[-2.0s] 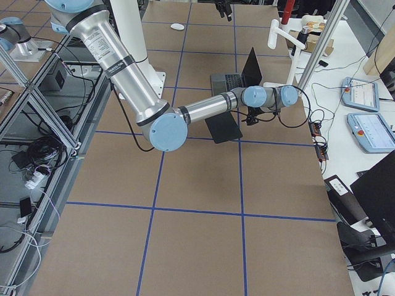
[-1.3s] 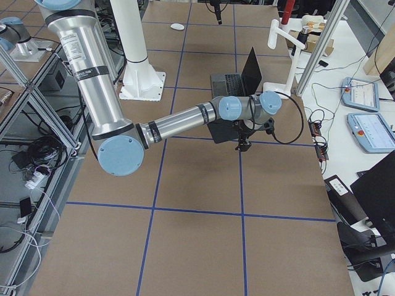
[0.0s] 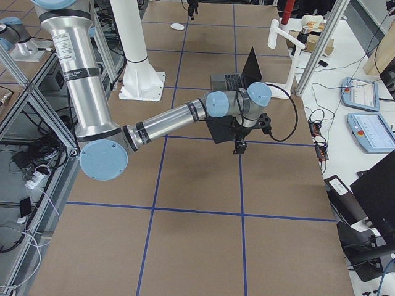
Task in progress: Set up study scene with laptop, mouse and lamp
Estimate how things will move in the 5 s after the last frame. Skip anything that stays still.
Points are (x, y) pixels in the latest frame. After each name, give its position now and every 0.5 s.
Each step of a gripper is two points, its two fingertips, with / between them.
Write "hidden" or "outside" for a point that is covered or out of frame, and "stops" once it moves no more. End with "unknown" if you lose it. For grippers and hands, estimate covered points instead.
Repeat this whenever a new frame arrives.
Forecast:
robot's left gripper: (193, 12)/(190, 17) (186, 17)/(181, 23) (182, 20)/(177, 25) (180, 20)/(175, 25) (179, 21)/(173, 25) (177, 21)/(172, 26) (176, 21)/(171, 26) stops

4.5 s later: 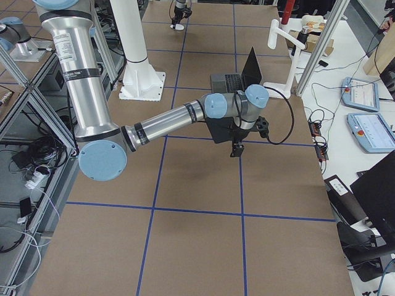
white computer mouse: (177, 27) (177, 27) (177, 28) (179, 32) (183, 39) (187, 45) (195, 58) (204, 73) (213, 88) hidden hidden
robot's left gripper: (175, 22)/(171, 26) (174, 23)/(171, 26) (174, 23)/(171, 26) (174, 26)/(170, 28) (176, 33)/(172, 35) (184, 42)/(181, 43) (191, 52)/(189, 54) (201, 68)/(200, 71) (211, 85)/(211, 90) (216, 98)/(215, 104) (219, 106)/(219, 112)

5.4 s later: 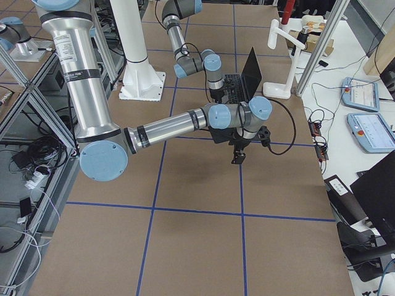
robot's left gripper: (219, 109)/(219, 115) (218, 110)/(218, 117) (217, 110)/(217, 118) (219, 109)/(219, 116) (225, 94)/(225, 101) (231, 69)/(231, 75) (238, 39)/(237, 43) (240, 16)/(238, 20) (241, 7)/(238, 12) (240, 2)/(237, 8) outside/(230, 4)
robot's right gripper: (231, 145)/(234, 162) (231, 147)/(234, 164) (231, 148)/(234, 166) (231, 149)/(234, 166) (232, 149)/(235, 167) (233, 150)/(236, 168) (238, 154)/(242, 171) (238, 159)/(241, 177) (236, 161)/(238, 179) (236, 160)/(239, 179) (232, 163)/(234, 182)

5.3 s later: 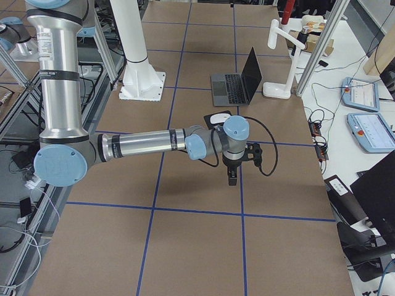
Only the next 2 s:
robot's right gripper: (230, 164)/(231, 183) (230, 158)/(231, 177) (233, 155)/(235, 174) (233, 157)/(236, 176) (231, 154)/(234, 172)

